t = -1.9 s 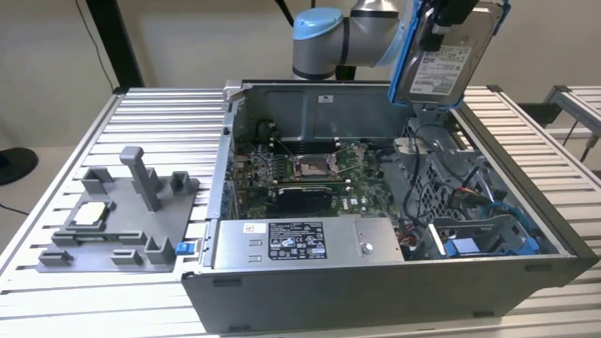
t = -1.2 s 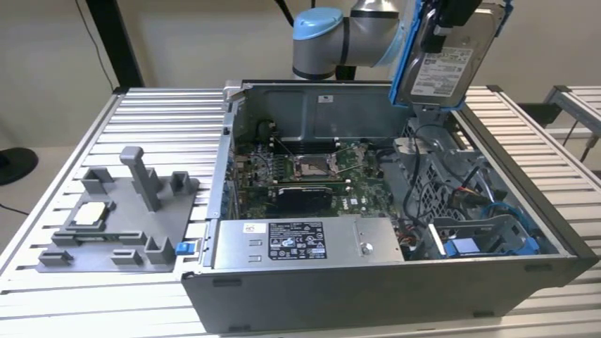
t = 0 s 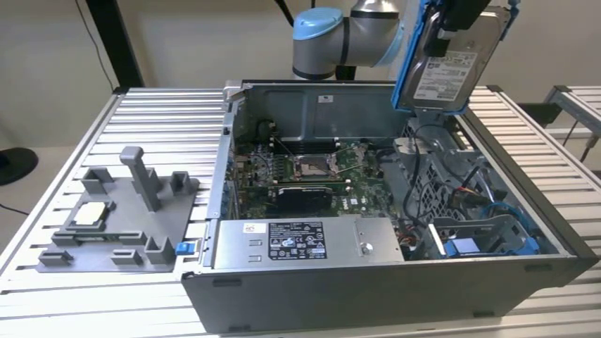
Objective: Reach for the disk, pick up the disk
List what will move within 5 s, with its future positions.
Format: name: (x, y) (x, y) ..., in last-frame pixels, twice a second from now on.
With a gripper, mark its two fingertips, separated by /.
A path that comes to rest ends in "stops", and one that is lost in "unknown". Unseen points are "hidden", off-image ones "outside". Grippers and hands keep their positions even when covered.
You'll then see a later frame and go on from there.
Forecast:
hard disk in blue caddy: (451, 58) (453, 60) (457, 63) (460, 66) (464, 69) (468, 73) (471, 77) (475, 81) (480, 85) (485, 89) (491, 94)
black robot gripper: (435, 55)/(433, 48) (436, 57)/(434, 50) (439, 60)/(437, 52) (442, 64)/(439, 55) (445, 68)/(442, 59) (449, 72)/(445, 63) (452, 76)/(448, 67) (455, 80)/(452, 70) (460, 85)/(456, 76) (464, 90)/(460, 81) (469, 96)/(464, 86)

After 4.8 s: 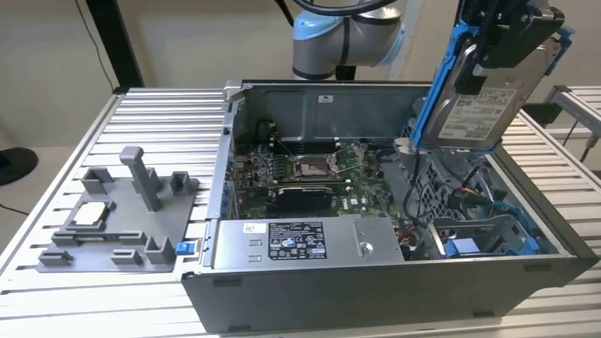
hard disk in blue caddy: (488, 92) (494, 97) (501, 103) (507, 109) (514, 115) (521, 120) (529, 125) (536, 130) (546, 139) (557, 149) (559, 155)
black robot gripper: (467, 93)/(462, 84) (472, 99)/(467, 90) (478, 106)/(472, 96) (483, 112)/(477, 102) (490, 119)/(483, 108) (497, 125)/(490, 114) (506, 132)/(498, 120) (514, 138)/(506, 126) (525, 148)/(517, 136) (538, 162)/(529, 149) (540, 168)/(531, 155)

